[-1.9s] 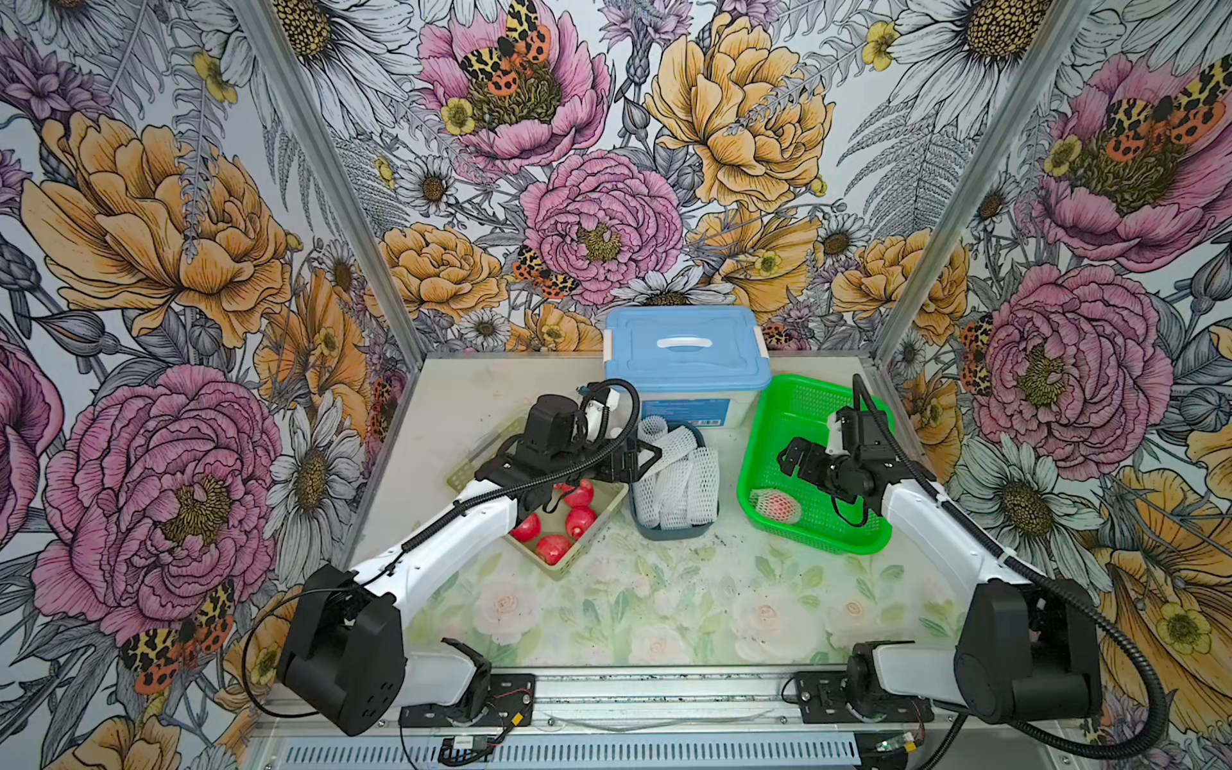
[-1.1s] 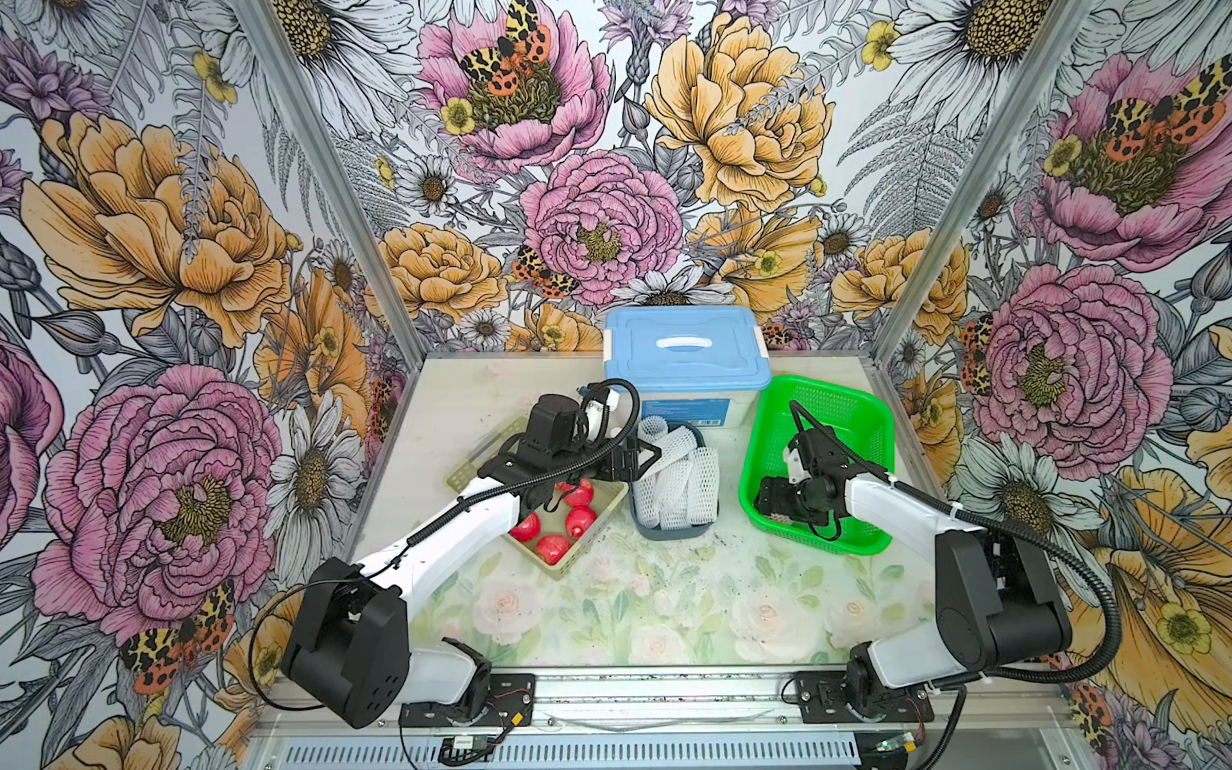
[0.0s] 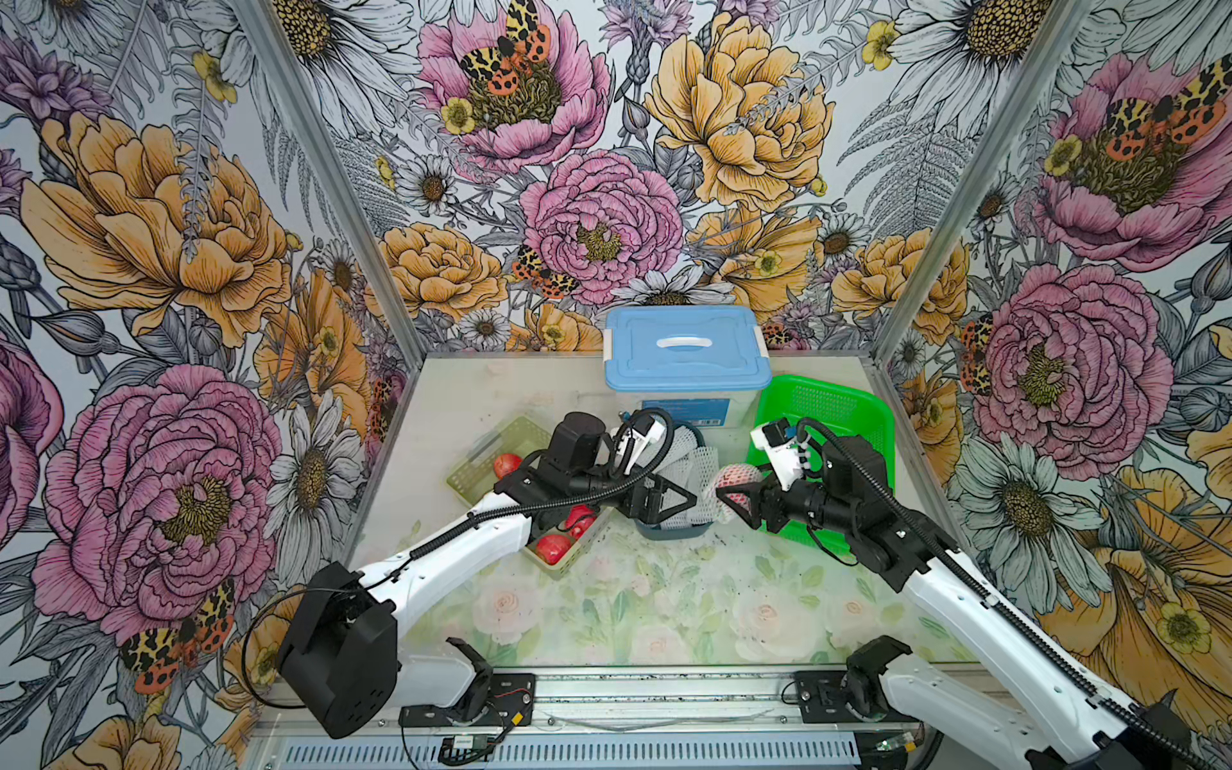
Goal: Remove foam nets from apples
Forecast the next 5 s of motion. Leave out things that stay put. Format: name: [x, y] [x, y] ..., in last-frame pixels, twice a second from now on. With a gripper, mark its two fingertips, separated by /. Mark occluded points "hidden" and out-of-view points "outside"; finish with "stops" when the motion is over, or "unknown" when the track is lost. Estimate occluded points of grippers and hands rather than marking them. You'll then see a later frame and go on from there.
red apple: [737, 487] [693, 545] [689, 589] [689, 586] [701, 593] [693, 603] [686, 599] [680, 586] [672, 591] [672, 594] [675, 574]
white foam net: [733, 489] [689, 547] [689, 589] [689, 586] [701, 593] [693, 603] [686, 599] [680, 588] [672, 591] [672, 592] [675, 572]
robot's left gripper: [667, 486]/[695, 501] [646, 517]/[673, 532] [642, 568]/[675, 583] [634, 592]/[672, 603] [650, 581]/[688, 588] [659, 583]/[696, 593] [653, 567]/[689, 574] [633, 556]/[668, 564] [623, 572]/[658, 580] [620, 573]/[655, 580] [632, 565]/[663, 582]
robot's right gripper: [720, 490]/[741, 474] [676, 558]/[694, 533] [668, 600]/[698, 574] [692, 561]/[728, 552] [704, 567]/[737, 566] [700, 586]/[726, 583] [697, 588]/[722, 586] [706, 566]/[734, 572] [678, 561]/[700, 569] [671, 564]/[677, 567] [679, 546]/[679, 546]

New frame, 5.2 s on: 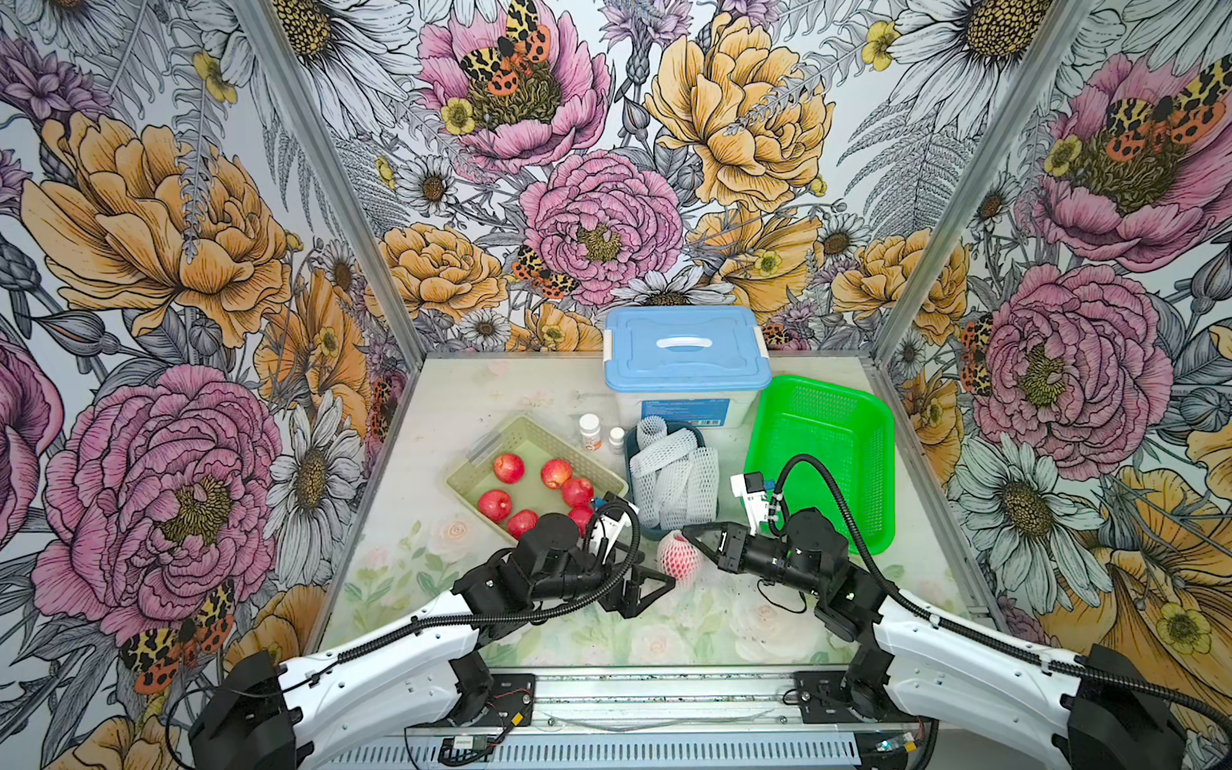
red apple: [678, 560] [672, 537] [675, 532] [670, 537] [666, 539] [660, 541] [684, 520] [708, 499] [701, 494] [695, 490] [693, 485]
white foam net: [678, 558] [672, 535] [675, 530] [670, 535] [666, 537] [660, 539] [686, 519] [712, 499] [705, 494] [698, 490] [696, 485]
robot's left gripper: [644, 558]/[673, 583] [660, 529]/[692, 564] [665, 529]/[688, 554] [667, 533]/[685, 555] [664, 537]/[682, 559] [661, 526]/[690, 561] [646, 510]/[670, 536] [678, 529]/[688, 541] [677, 510]/[685, 517] [674, 505]/[680, 511] [673, 500]/[680, 506]
robot's right gripper: [684, 530]/[684, 530] [675, 510]/[675, 510] [677, 505]/[677, 505] [667, 517]/[675, 515] [657, 519]/[667, 516] [659, 519]/[659, 519] [711, 488]/[712, 488] [725, 475]/[725, 476] [721, 464]/[721, 464] [711, 464]/[711, 464] [711, 459]/[711, 460]

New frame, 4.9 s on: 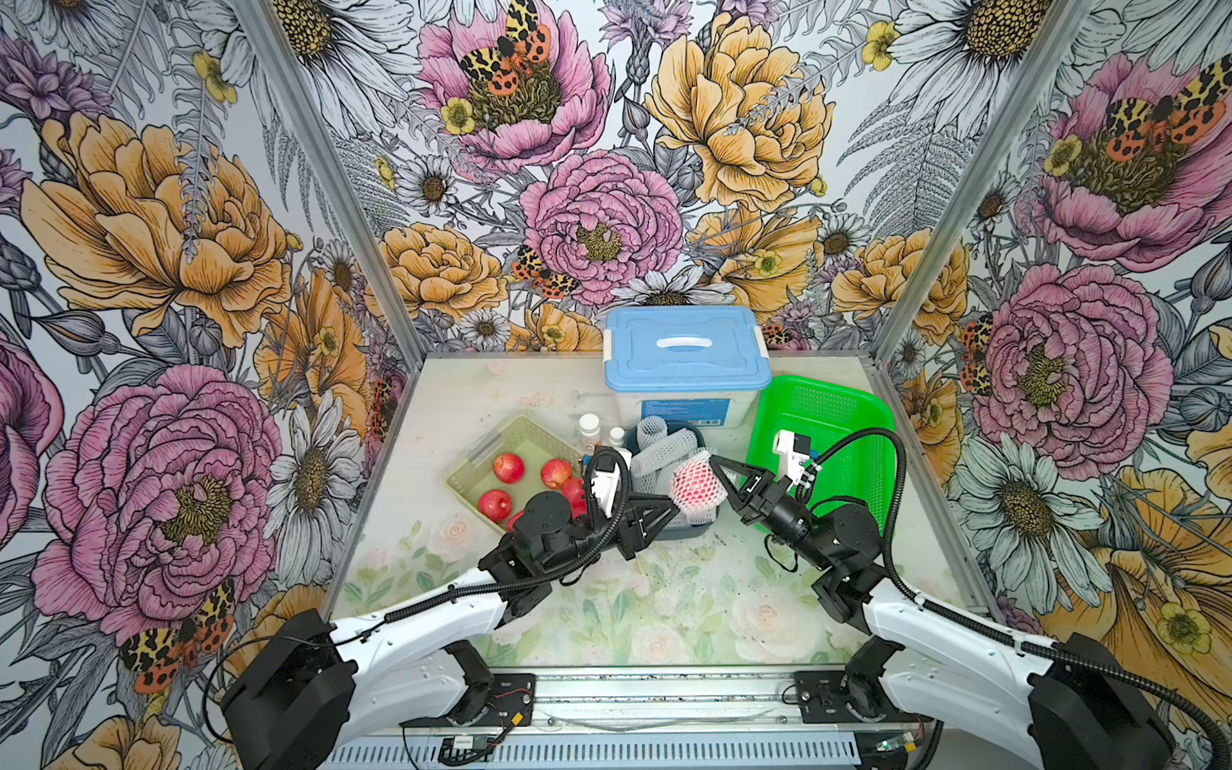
red apple: [693, 485] [691, 487] [685, 486] [678, 485] [671, 484] [665, 487] [663, 497] [659, 508] [700, 569] [733, 617] [761, 660]
white foam net: [697, 485] [695, 485] [688, 484] [682, 483] [675, 482] [673, 484] [677, 488] [699, 481] [708, 473] [734, 478] [766, 485]
robot's left gripper: [672, 500]/[679, 506] [675, 498]/[681, 505] [668, 492]/[679, 502] [666, 493]/[680, 504] [662, 488]/[679, 501] [660, 478]/[680, 493] [671, 480]/[686, 492] [665, 496]/[680, 513] [662, 506]/[679, 523] [675, 557]/[703, 588] [715, 603]/[740, 655]
robot's right gripper: [711, 460]/[711, 460] [711, 464]/[711, 465] [704, 465]/[704, 465] [698, 466]/[698, 466] [692, 465]/[691, 465] [685, 471]/[685, 471] [691, 471]/[691, 471] [731, 450]/[730, 450] [728, 441]/[728, 441] [745, 450]/[746, 450] [773, 462]/[773, 463]

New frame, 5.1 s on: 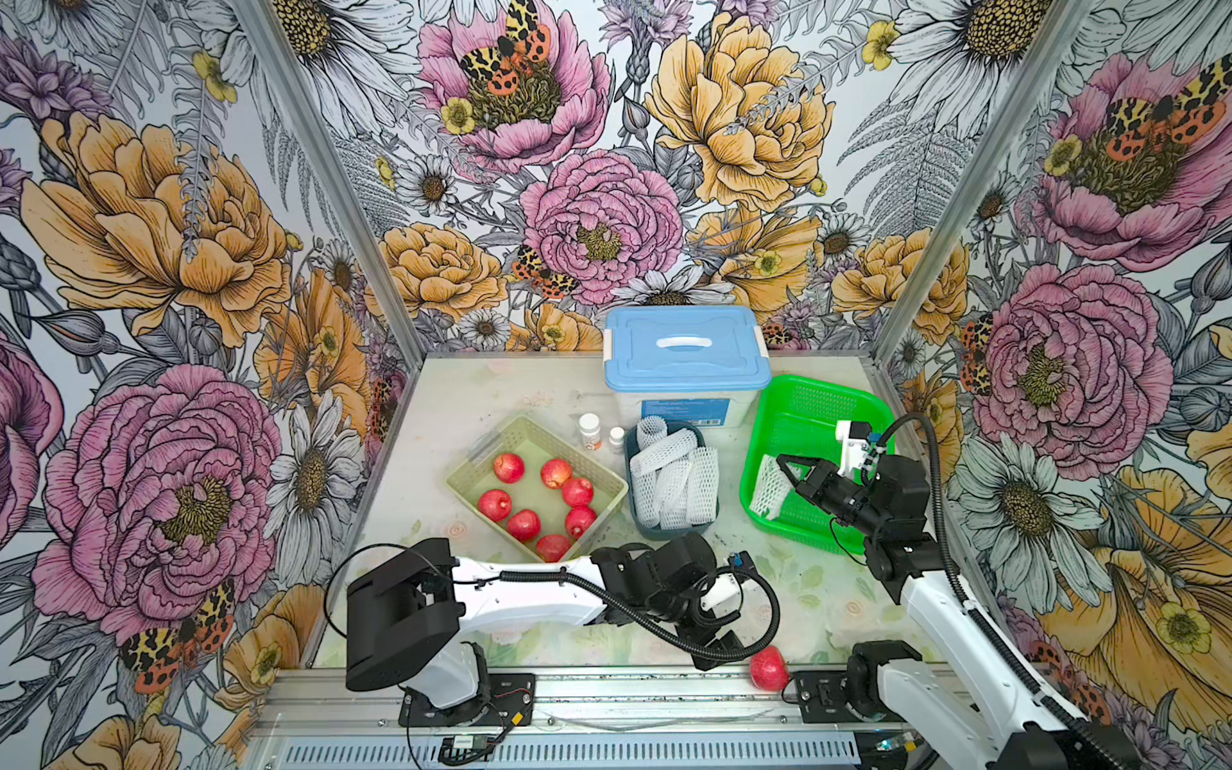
red apple: [766, 668] [768, 666] [766, 666] [757, 639] [747, 612] [676, 502] [552, 489] [546, 499] stops
white foam net: [772, 487] [789, 479] [807, 466] [803, 467] [800, 467] [768, 477] [724, 480] [689, 477] [667, 475] stops
robot's left gripper: [721, 605]/[744, 658] [750, 637]/[770, 697] [748, 633]/[763, 690] [764, 624]/[777, 685] [757, 624]/[766, 662] [669, 496]/[694, 520] [539, 467]/[572, 465] [518, 471]/[565, 461] [562, 441]/[609, 442] [556, 437]/[602, 435] [443, 439]/[492, 417]
robot's right gripper: [779, 458]/[779, 458] [798, 450]/[798, 450] [816, 435]/[817, 435] [818, 435]/[818, 435] [818, 435]/[818, 435] [769, 446]/[769, 446] [732, 449]/[733, 449] [673, 456]/[674, 456] [655, 429]/[672, 431] [675, 408]/[705, 410] [772, 424]/[822, 423]

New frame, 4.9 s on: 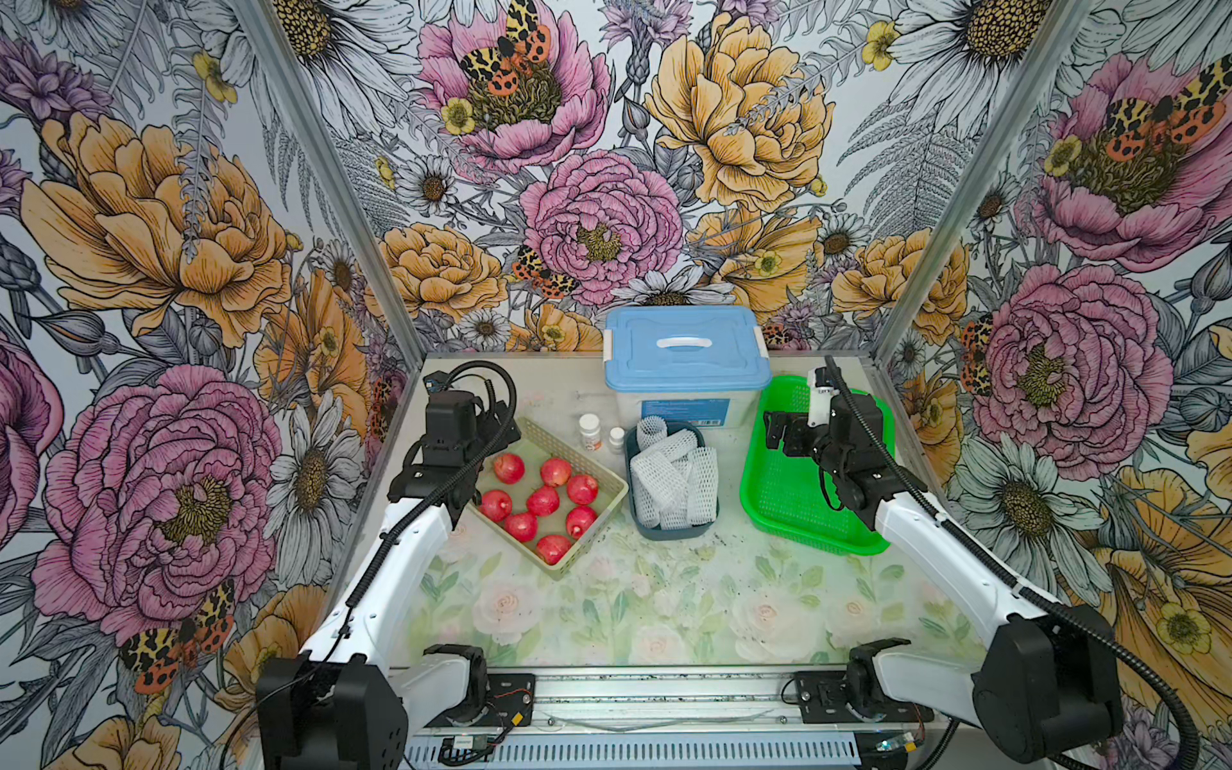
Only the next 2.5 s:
robot's left gripper: [458, 432]/[507, 411] [429, 475]/[480, 456] [450, 465]/[500, 453] [454, 451]/[504, 444] [455, 448]/[502, 440] [469, 445]/[517, 442]
robot's right gripper: [765, 413]/[813, 414] [785, 451]/[836, 447] [800, 437]/[853, 435] [794, 454]/[845, 452] [797, 455]/[847, 456] [810, 444]/[860, 452]

